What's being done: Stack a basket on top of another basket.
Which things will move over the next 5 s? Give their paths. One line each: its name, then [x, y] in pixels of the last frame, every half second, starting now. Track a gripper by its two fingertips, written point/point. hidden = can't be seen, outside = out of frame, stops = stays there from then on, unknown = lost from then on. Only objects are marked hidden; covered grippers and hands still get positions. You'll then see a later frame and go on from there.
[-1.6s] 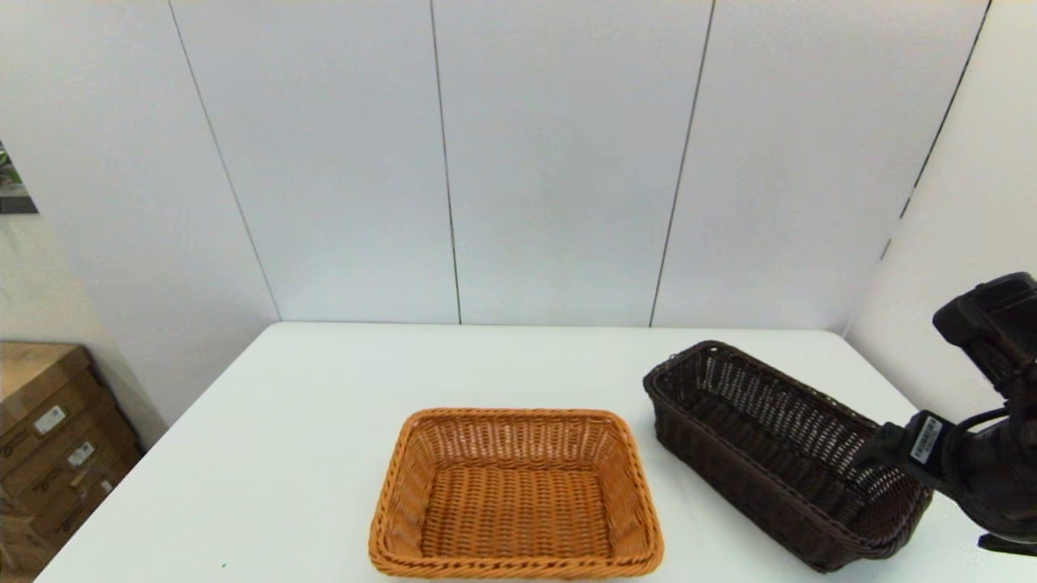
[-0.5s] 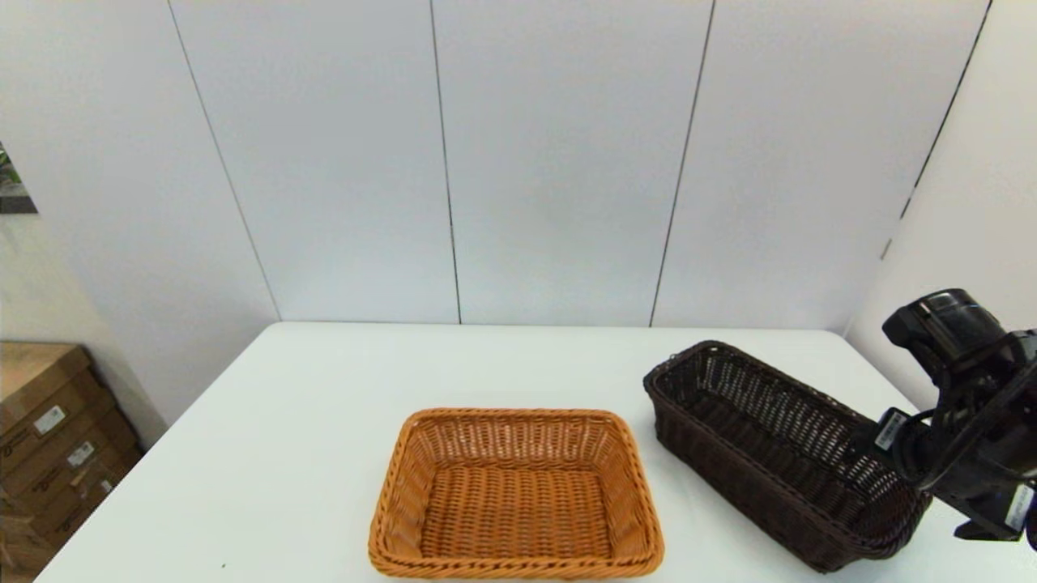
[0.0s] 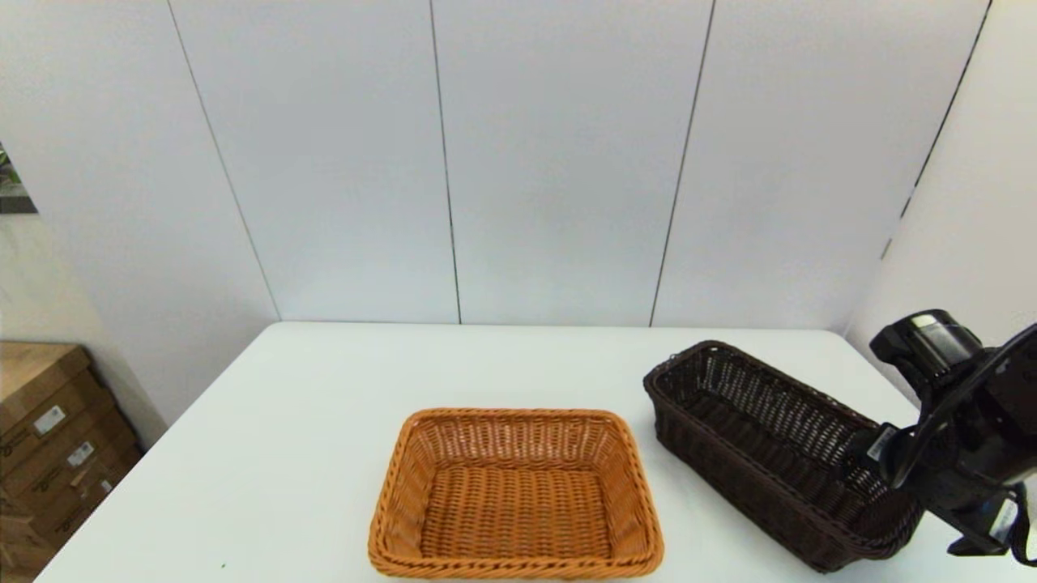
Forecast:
dark brown wicker basket: [781, 453] [781, 453] [781, 453] [781, 453] [775, 450] [771, 447] [774, 433] [779, 406] [778, 385] [768, 366] [683, 379]
robot's right gripper: [838, 476]/[936, 545] [823, 479]/[914, 549] [825, 482]/[913, 552] [826, 483]/[912, 553] [852, 506]/[886, 534] [863, 514]/[875, 524] [865, 486]/[875, 496] [872, 460]/[880, 471] [871, 438]/[878, 448] [858, 411]/[864, 422] [801, 415]/[807, 425]

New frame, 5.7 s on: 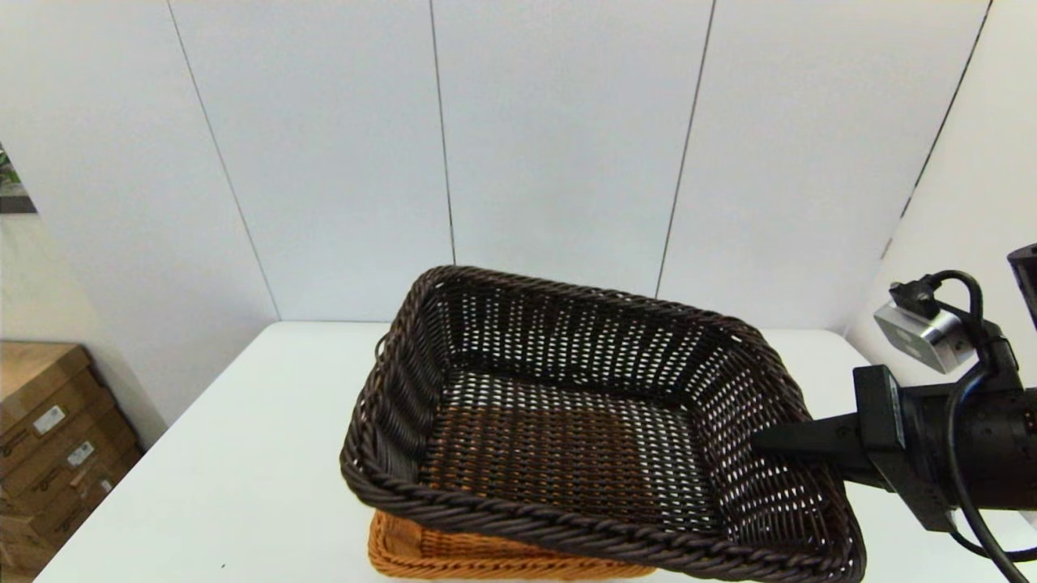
dark brown wicker basket: [595, 434] [568, 447] [542, 461] [527, 464] [518, 457] [513, 451] [511, 445] [510, 439] [506, 439] [500, 442] [493, 446]
robot's right gripper: [747, 449]/[754, 456] [696, 476]/[704, 482] [662, 457]/[672, 462] [656, 452]/[666, 457] [647, 443]/[657, 448] [638, 439]/[647, 445] [636, 440]/[645, 446] [633, 435]/[642, 441] [632, 439]/[641, 445] [614, 445]/[623, 451] [609, 445]/[618, 451]

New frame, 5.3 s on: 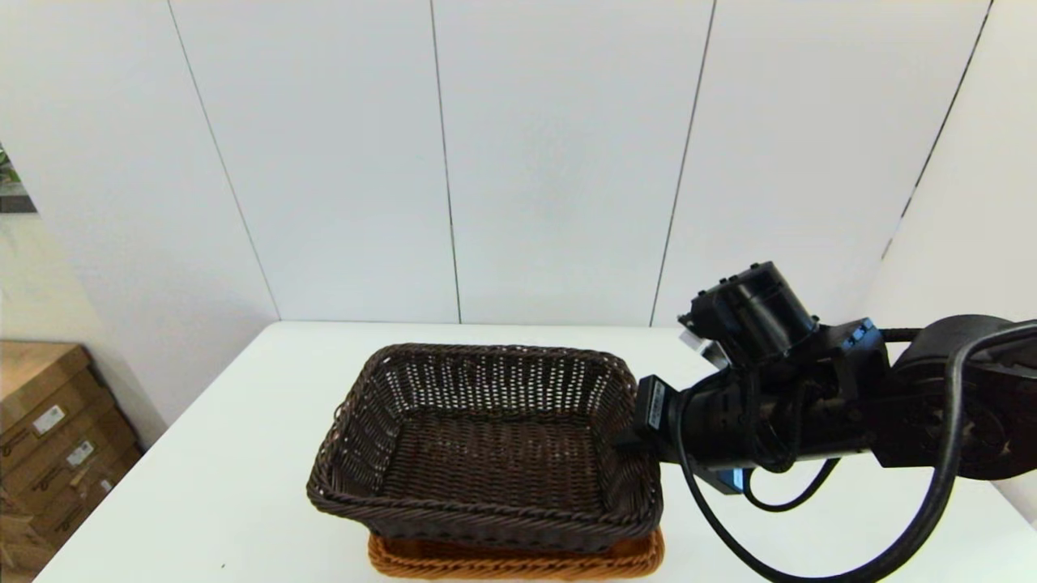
dark brown wicker basket: [489, 449] [498, 447] [507, 445] [513, 445] [509, 448] [503, 448] [502, 451] [506, 454] [511, 459] stops
robot's right gripper: [611, 447]/[620, 453] [619, 440]/[628, 445] [629, 436]/[638, 442] [629, 440]/[637, 445] [625, 445]/[634, 450] [619, 443]/[627, 447] [618, 446]/[626, 451] [619, 446]/[627, 451] [625, 452]/[634, 456] stops

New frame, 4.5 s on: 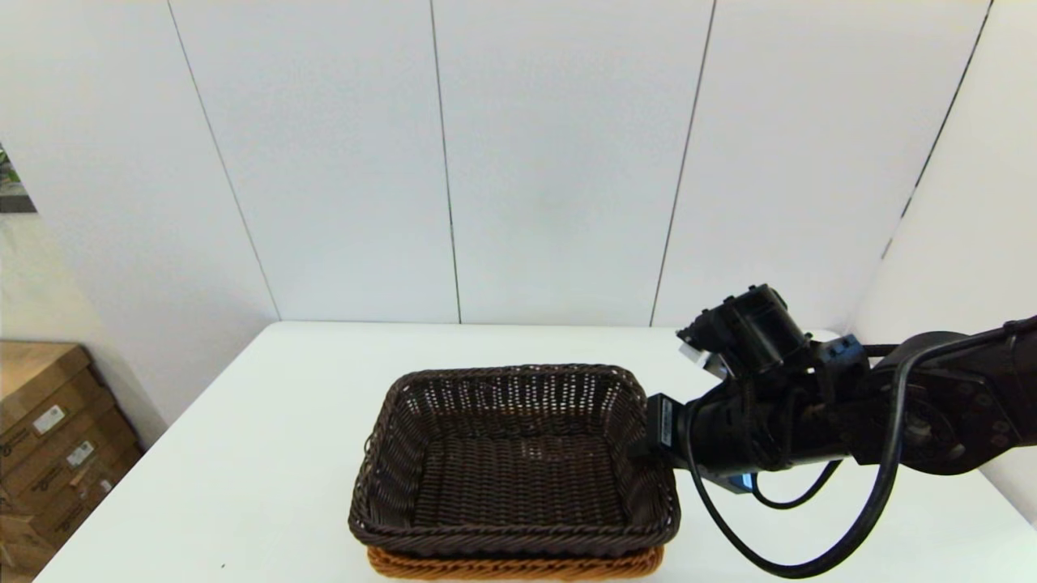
robot's right gripper: [627, 457]/[636, 461] [629, 458]/[637, 462] [616, 453]/[649, 468] [605, 447]/[660, 472] [610, 436]/[675, 456] [648, 402]/[717, 394] [706, 355]/[786, 332] [865, 387]/[973, 371] outside outside outside

